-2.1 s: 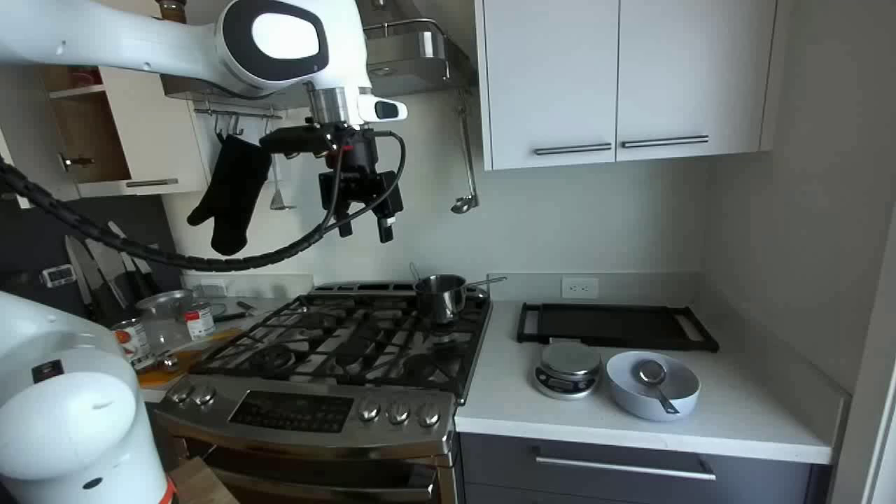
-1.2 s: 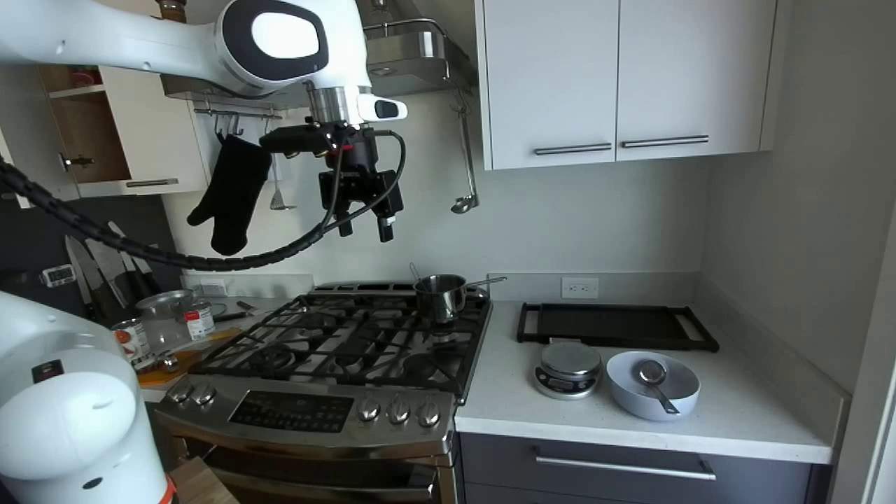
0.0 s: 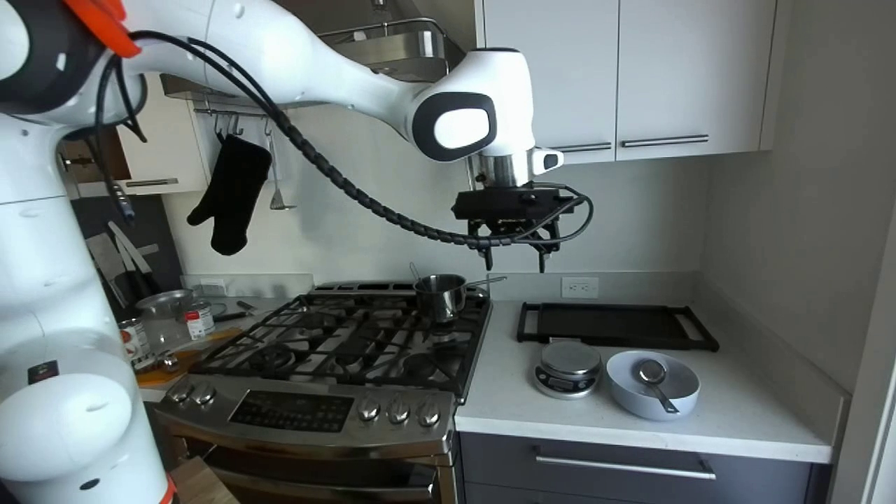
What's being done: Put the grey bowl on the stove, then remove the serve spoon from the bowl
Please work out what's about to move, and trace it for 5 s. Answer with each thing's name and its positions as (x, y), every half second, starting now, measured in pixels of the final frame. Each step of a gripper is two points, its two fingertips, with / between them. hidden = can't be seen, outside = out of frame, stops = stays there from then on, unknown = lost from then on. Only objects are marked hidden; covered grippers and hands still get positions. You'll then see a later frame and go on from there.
gripper: (541, 272)/(493, 271) (562, 274)/(513, 272) (573, 295)/(524, 294) (615, 339)/(566, 346) (607, 357)/(567, 372) (609, 357)/(570, 373) (609, 353)/(572, 371) (618, 362)/(584, 380) (627, 374)/(596, 392) (621, 385)/(609, 393) (616, 391)/(614, 392)

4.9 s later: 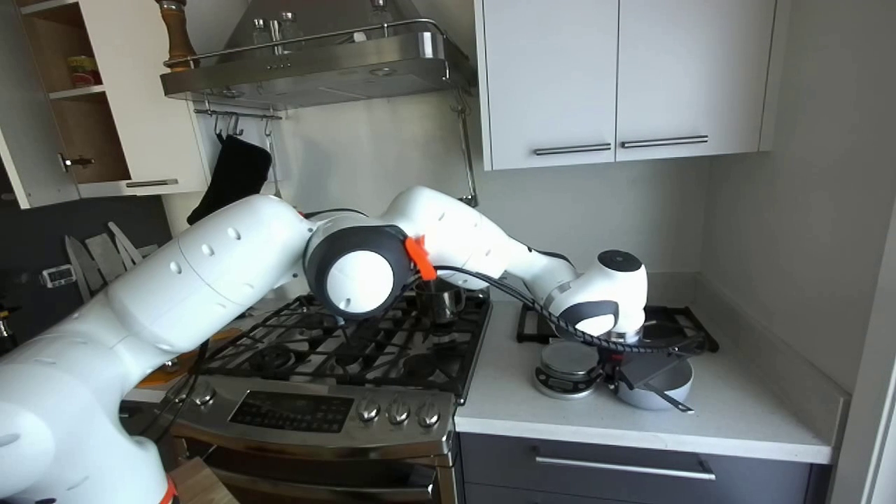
grey bowl: (651, 378) (648, 374) (643, 355) (629, 340) (595, 339) (556, 338) (524, 334) (517, 328) (505, 327) (463, 319) (409, 308)
metal serving spoon: (652, 386) (651, 384) (644, 361) (630, 344) (599, 337) (568, 335) (539, 332) (531, 327) (520, 325) (479, 314) (424, 301)
gripper: (616, 391)/(614, 392) (614, 390)/(612, 392) (614, 371)/(612, 373) (600, 356)/(599, 357) (567, 352)/(565, 353) (530, 354)/(528, 356) (496, 347)/(494, 349) (489, 343)/(488, 344) (488, 349)/(486, 351) (455, 347)/(454, 348) (393, 323)/(392, 324)

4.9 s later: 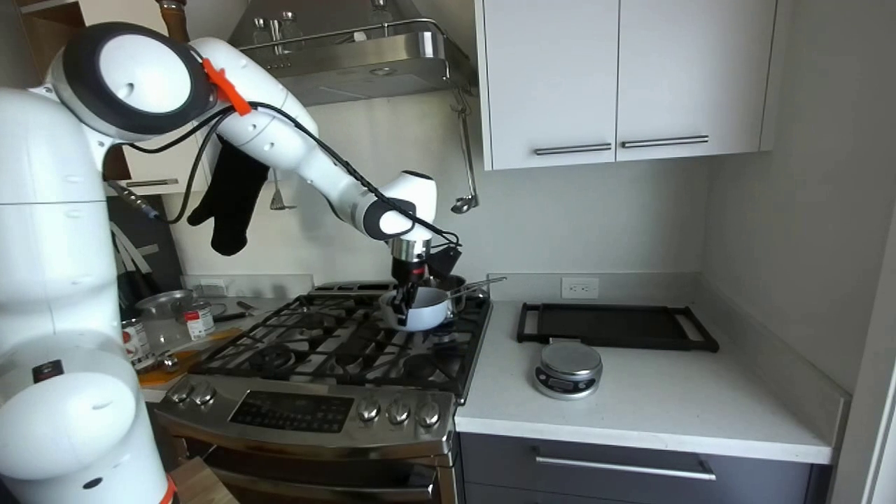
grey bowl: (416, 308) (362, 309) (329, 314) (328, 323) (328, 328) (329, 334) stops
metal serving spoon: (431, 301) (378, 301) (345, 306) (344, 316) (344, 320) (343, 323) stops
gripper: (403, 324)/(402, 326) (339, 321)/(339, 322) (319, 330)/(318, 332) (320, 338)/(319, 339) (321, 351)/(321, 352) (327, 351)/(327, 353) (326, 355)/(326, 357) (328, 355)/(328, 357) (330, 344)/(329, 358) (325, 320)/(324, 340) (324, 297)/(325, 315)

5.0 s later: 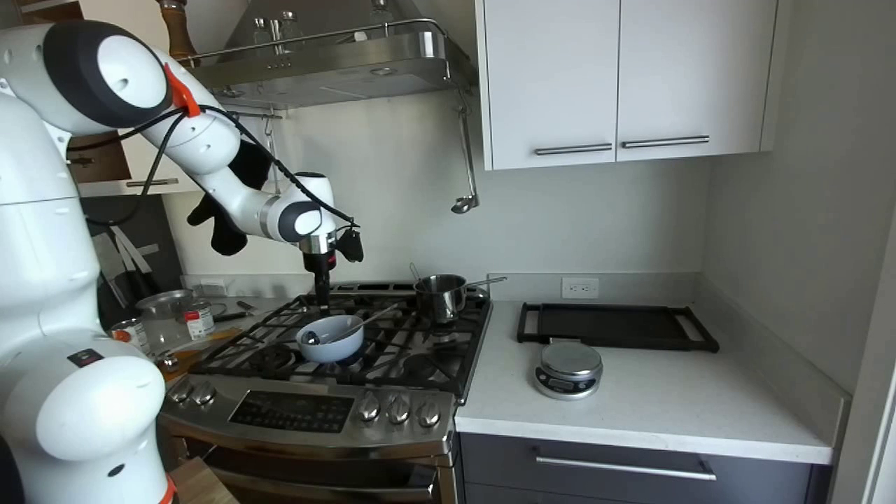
metal serving spoon: (344, 328) (344, 328) (344, 328) (344, 328) (344, 328) (344, 327) (344, 324) (346, 313) (365, 277) (415, 257) (452, 265)
gripper: (324, 297)/(325, 315) (331, 315)/(335, 329) (333, 322)/(338, 336) (339, 328)/(344, 339) (343, 333)/(346, 340) (342, 332)/(347, 340) (347, 334)/(348, 336) (348, 324)/(348, 325) (364, 288)/(364, 289) (415, 262)/(415, 263) (449, 281)/(448, 283)

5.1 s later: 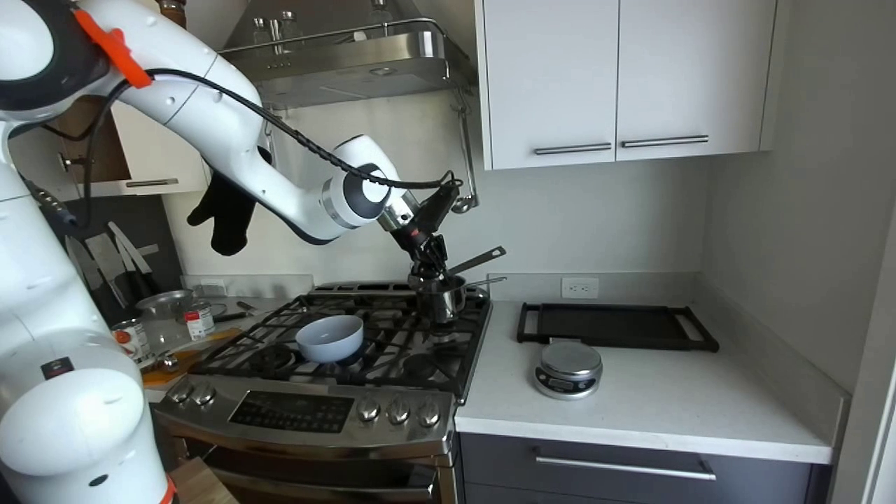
metal serving spoon: (455, 269) (464, 267) (521, 290) (512, 321) (503, 353) (502, 353) (499, 359) (500, 366) (504, 372) stops
gripper: (448, 283)/(448, 284) (463, 278)/(463, 279) (516, 297)/(516, 299) (496, 348)/(495, 350) (498, 356)/(497, 357) (498, 355)/(497, 357) (496, 362)/(495, 363) (499, 368)/(498, 369) (501, 374)/(500, 374) stops

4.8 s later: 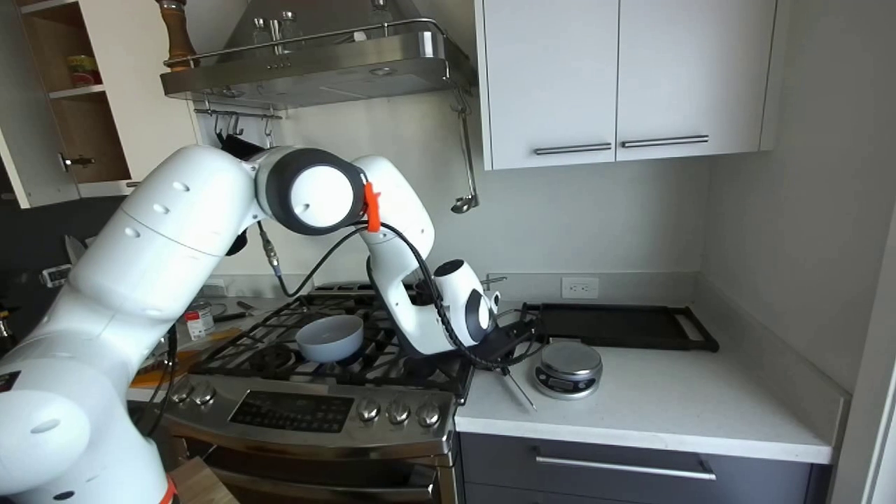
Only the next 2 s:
gripper: (506, 372)/(504, 373) (507, 372)/(506, 372) (510, 369)/(506, 372) (512, 364)/(502, 373) (506, 339)/(477, 353)

